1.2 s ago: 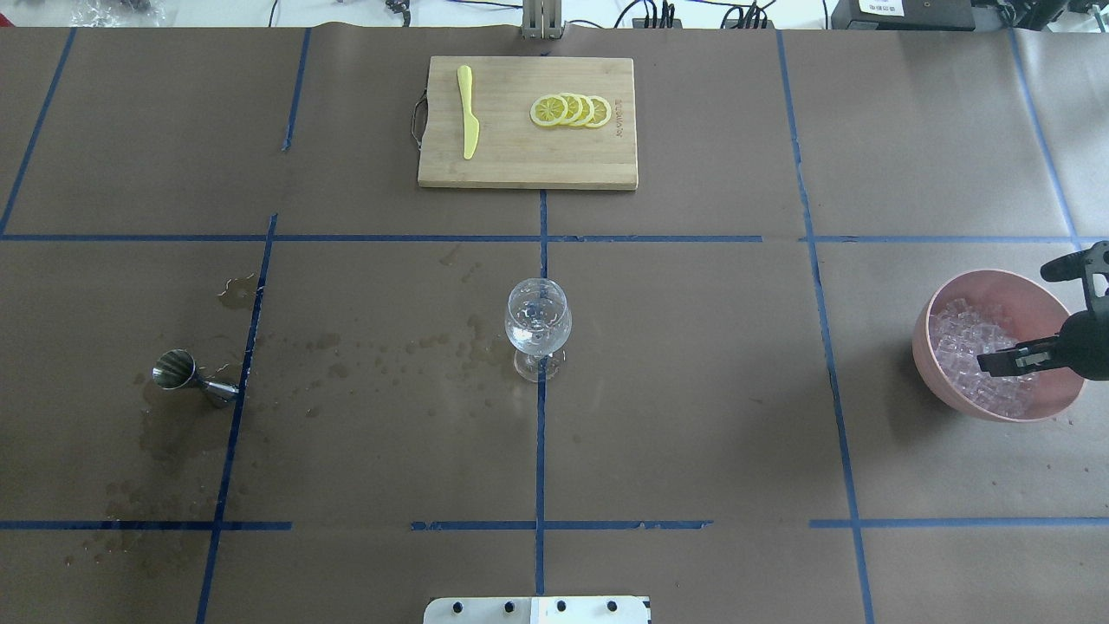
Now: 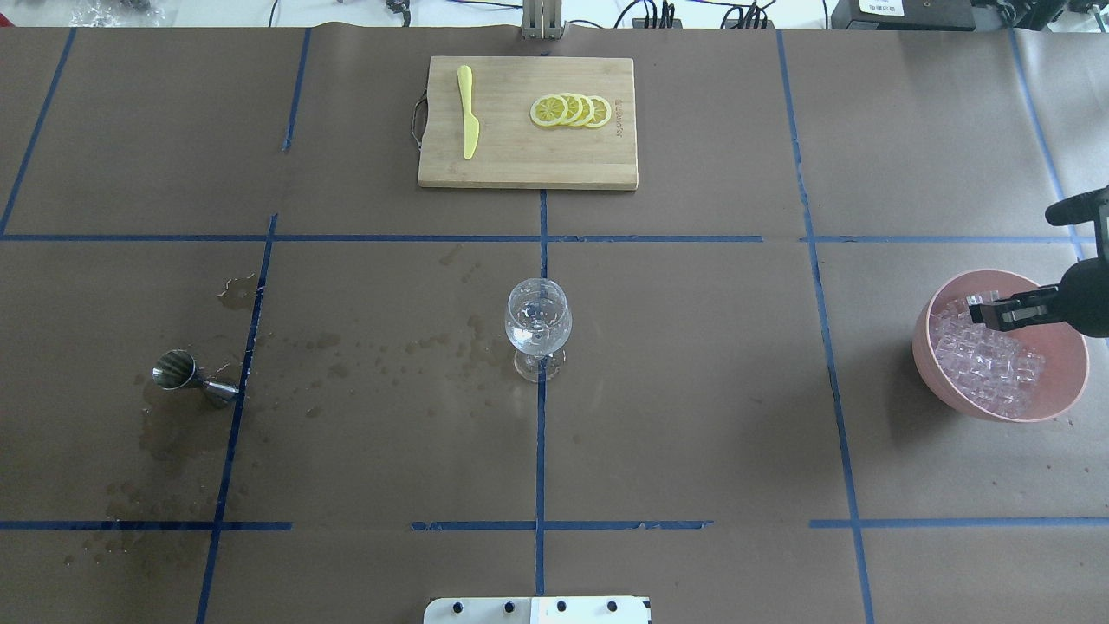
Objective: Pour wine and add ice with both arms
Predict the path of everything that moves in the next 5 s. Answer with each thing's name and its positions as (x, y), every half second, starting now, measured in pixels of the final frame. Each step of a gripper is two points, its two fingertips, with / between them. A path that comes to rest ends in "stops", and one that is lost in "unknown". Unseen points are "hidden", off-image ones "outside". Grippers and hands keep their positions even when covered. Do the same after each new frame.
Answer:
clear ice cube: (974, 312) (826, 276) (730, 253) hidden hidden hidden hidden (539, 317) stops
robot's right gripper: (954, 307)/(972, 302) (813, 261)/(834, 258) (638, 279)/(661, 278) (546, 298)/(569, 297) (527, 317)/(552, 315) (508, 323)/(566, 319) (518, 295)/(602, 291) (676, 249)/(756, 233) (896, 255)/(972, 233) outside outside

